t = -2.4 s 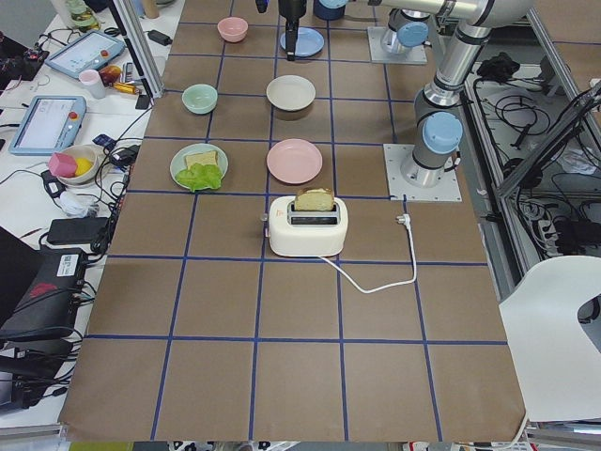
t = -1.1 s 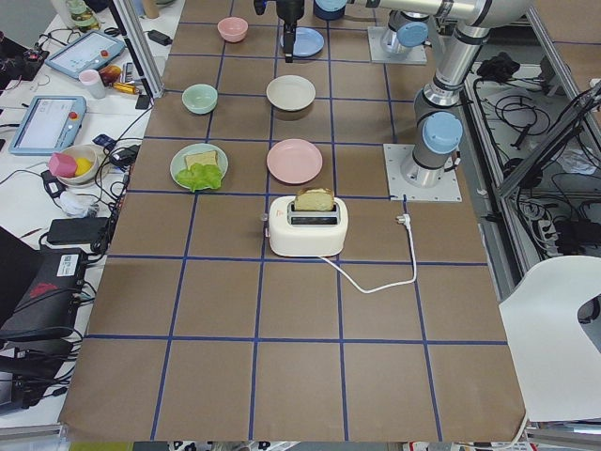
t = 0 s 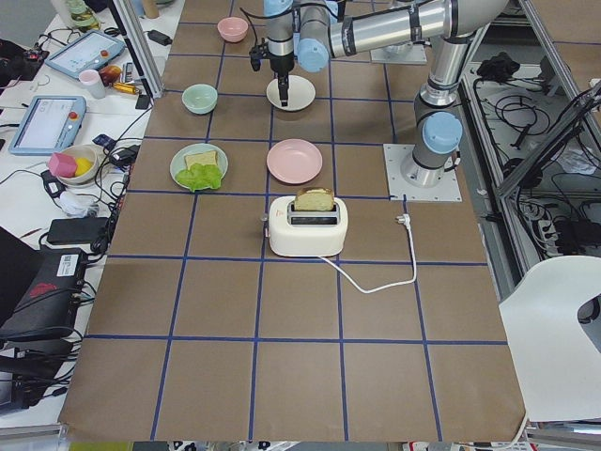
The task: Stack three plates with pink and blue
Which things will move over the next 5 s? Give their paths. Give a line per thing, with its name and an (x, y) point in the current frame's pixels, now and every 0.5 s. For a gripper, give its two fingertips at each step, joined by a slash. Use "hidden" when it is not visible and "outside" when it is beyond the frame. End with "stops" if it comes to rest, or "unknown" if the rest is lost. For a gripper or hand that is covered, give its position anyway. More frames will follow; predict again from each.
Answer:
pink plate: (294, 161) (294, 161) (294, 161) (294, 161) (295, 162) (295, 164) (295, 164) (290, 156) (282, 138) (270, 110) (267, 92)
blue plate: (302, 41) (302, 41) (302, 41) (302, 41) (302, 41) (301, 41) (298, 38) (295, 31) stops
robot's left gripper: (286, 102)/(285, 85) (284, 128)/(283, 118) (284, 137)/(283, 129) (288, 141)/(286, 134) (290, 144)/(287, 137) (289, 149)/(287, 145) (288, 149)/(288, 147) (288, 146)/(288, 145) (278, 118)/(278, 117) (272, 96)/(272, 95) (268, 77)/(268, 77)
robot's right gripper: (295, 23)/(297, 12) (299, 27)/(300, 17) (301, 30)/(302, 22) (302, 31)/(303, 24) (302, 35)/(303, 30) (302, 34)/(303, 31) (301, 29)/(301, 29) (297, 20)/(297, 20) stops

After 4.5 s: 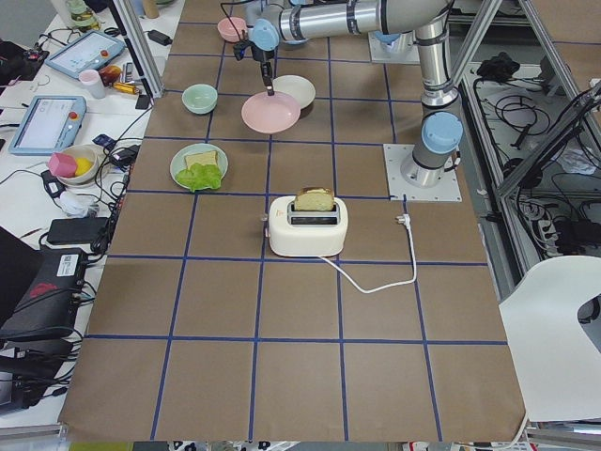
pink plate: (270, 112) (267, 94) (269, 83) (274, 77) (281, 75) (290, 81) (291, 82) (292, 84) stops
robot's left gripper: (272, 97)/(272, 97) (268, 79)/(268, 79) (271, 62)/(271, 62) (275, 61)/(275, 60) (277, 67)/(277, 67) (285, 71)/(285, 71) (290, 74)/(289, 74) (288, 75)/(288, 74) (287, 75)/(287, 74) (288, 76)/(288, 75) (286, 71)/(282, 66)

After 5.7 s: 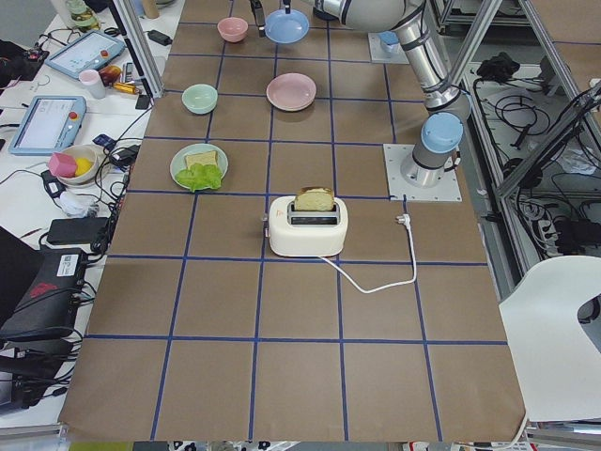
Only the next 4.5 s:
blue plate: (286, 26) (283, 38) (279, 50) (284, 63) (289, 76) (291, 85) stops
robot's left gripper: (265, 39)/(261, 30) (256, 38)/(254, 27) (251, 45)/(253, 35) (247, 50)/(250, 39) (248, 48)/(252, 37) (255, 54)/(258, 42) (273, 65)/(275, 51) (290, 65)/(291, 51) (298, 68)/(298, 53) (297, 69)/(295, 52)
robot's right gripper: (290, 14)/(290, 13) (287, 25)/(287, 25) (288, 36)/(288, 36) (293, 54)/(294, 54) (298, 63)/(299, 62) (301, 66)/(301, 65) (288, 60)/(292, 53) (272, 25)/(275, 13) outside outside

